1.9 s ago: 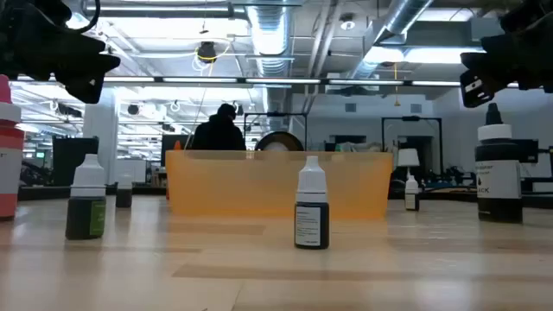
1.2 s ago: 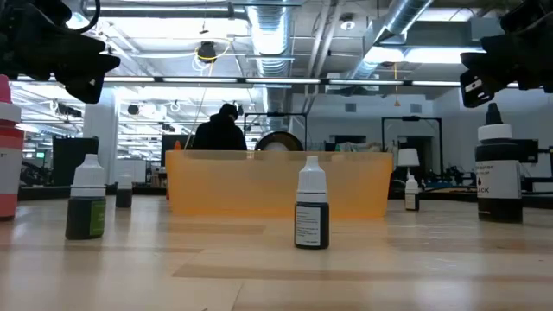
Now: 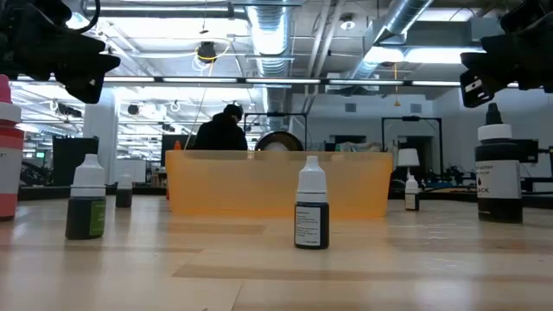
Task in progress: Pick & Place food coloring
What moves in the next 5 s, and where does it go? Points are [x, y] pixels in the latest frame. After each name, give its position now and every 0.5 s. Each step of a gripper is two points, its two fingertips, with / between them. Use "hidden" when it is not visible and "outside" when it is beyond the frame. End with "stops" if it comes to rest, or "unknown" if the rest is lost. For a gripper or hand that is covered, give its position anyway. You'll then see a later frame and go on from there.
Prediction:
robot's left gripper: [117, 62]/[103, 50] [117, 62]/[103, 50] [117, 62]/[103, 49] [117, 63]/[104, 48] [117, 63]/[104, 48] [118, 62]/[104, 48] [119, 58]/[106, 43] [120, 59]/[108, 43] stops
robot's right gripper: [478, 49]/[462, 60] [478, 49]/[462, 60] [478, 49]/[462, 60] [464, 54]/[451, 65] [463, 50]/[450, 61] [455, 40]/[444, 51] [450, 2]/[442, 15] outside outside outside [336, 0]/[336, 7]

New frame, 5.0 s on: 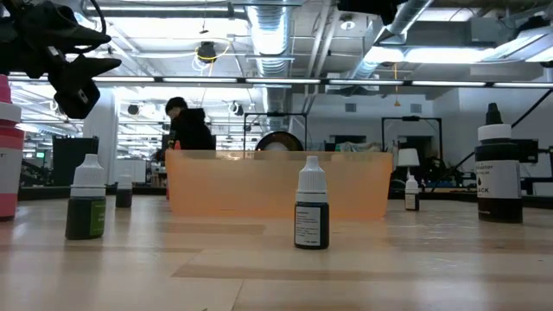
robot's left gripper: [119, 59]/[109, 39] [119, 60]/[109, 40] [114, 53]/[101, 32] [120, 55]/[106, 36] [122, 64]/[109, 45] [125, 74]/[114, 56] stops
robot's right gripper: [336, 0]/[336, 7] [340, 33]/[343, 39] [354, 65]/[358, 69] [361, 80]/[366, 83] [358, 95]/[365, 98] [350, 144]/[359, 142] [336, 137]/[345, 138] [331, 151]/[341, 152] [330, 160]/[340, 160] stops

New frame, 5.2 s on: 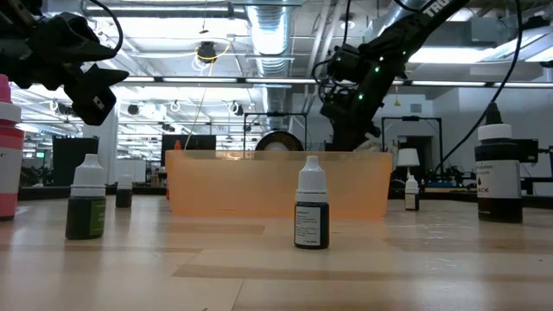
green-capped food coloring bottle: hidden [334, 100] [321, 2] hidden hidden hidden [331, 125] [337, 161] [340, 170] stops
robot's left gripper: [125, 76]/[114, 58] [125, 76]/[114, 58] [125, 76]/[114, 58] [125, 75]/[114, 58] [125, 75]/[114, 57] [125, 75]/[114, 57] [128, 78]/[117, 61] [128, 78]/[117, 61] [128, 78]/[117, 61] [132, 81]/[123, 65] [132, 81]/[123, 65]
robot's right gripper: [331, 157]/[336, 158] [335, 81]/[338, 87] outside outside outside [312, 62]/[317, 71] [327, 105]/[333, 109] [331, 143]/[337, 142] [330, 154]/[337, 152] [330, 157]/[340, 155] [335, 126]/[343, 125]

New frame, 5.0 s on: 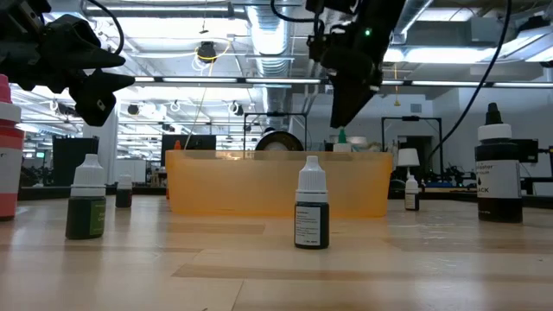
robot's left gripper: [132, 81]/[123, 65] [135, 82]/[128, 66] [145, 88]/[142, 75] [149, 83]/[147, 69] [160, 91]/[163, 83] [159, 92]/[166, 88] [158, 99]/[165, 95] [164, 124]/[173, 122] [172, 129]/[181, 125] [168, 131]/[181, 126] [174, 155]/[188, 152]
robot's right gripper: [335, 126]/[343, 125] [343, 98]/[352, 97] [356, 87]/[365, 94] [374, 60]/[378, 76] [398, 46]/[395, 69] [415, 52]/[407, 74] [431, 35]/[422, 57] [442, 18]/[432, 41] [438, 24]/[432, 47] stops

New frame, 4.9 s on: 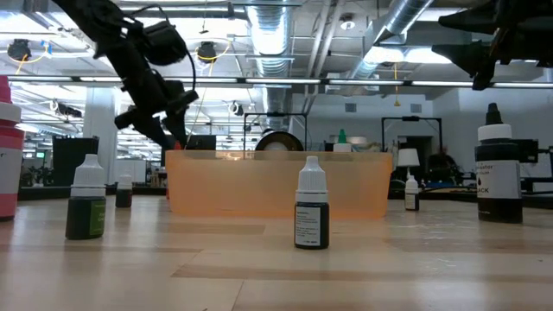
red food coloring bottle: [176, 172] hidden hidden hidden hidden [217, 116] [246, 53] hidden [273, 5] [276, 61] [296, 128]
robot's left gripper: [172, 150]/[187, 146] [173, 171]/[188, 169] [178, 170]/[193, 169] [180, 170]/[191, 169] [183, 168]/[193, 166] [218, 114]/[226, 109] [247, 53]/[251, 39] outside outside [270, 69]/[277, 58] [297, 127]/[307, 121]

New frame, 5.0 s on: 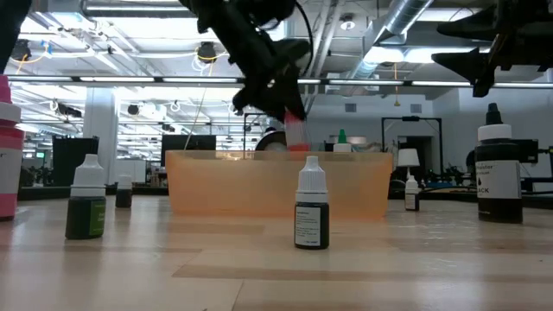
red food coloring bottle: [295, 126] [310, 156] [312, 163] hidden hidden hidden hidden [314, 171] stops
robot's left gripper: [295, 124]/[305, 118] [312, 143]/[322, 140] [313, 149]/[323, 147] [313, 151]/[324, 150] [315, 159]/[325, 158] [314, 159]/[326, 158] [314, 159]/[326, 158] [312, 158]/[330, 155] [279, 95]/[296, 77] [207, 70]/[227, 52] [142, 52]/[157, 33]
robot's right gripper: [435, 33]/[430, 58] [435, 36]/[430, 60] [435, 38]/[430, 61] [435, 38]/[430, 61] [435, 38]/[430, 62] [435, 38]/[430, 62] [435, 38]/[430, 62] [435, 38]/[430, 62] [435, 40]/[430, 64] [434, 44]/[430, 67] [434, 47]/[429, 70]

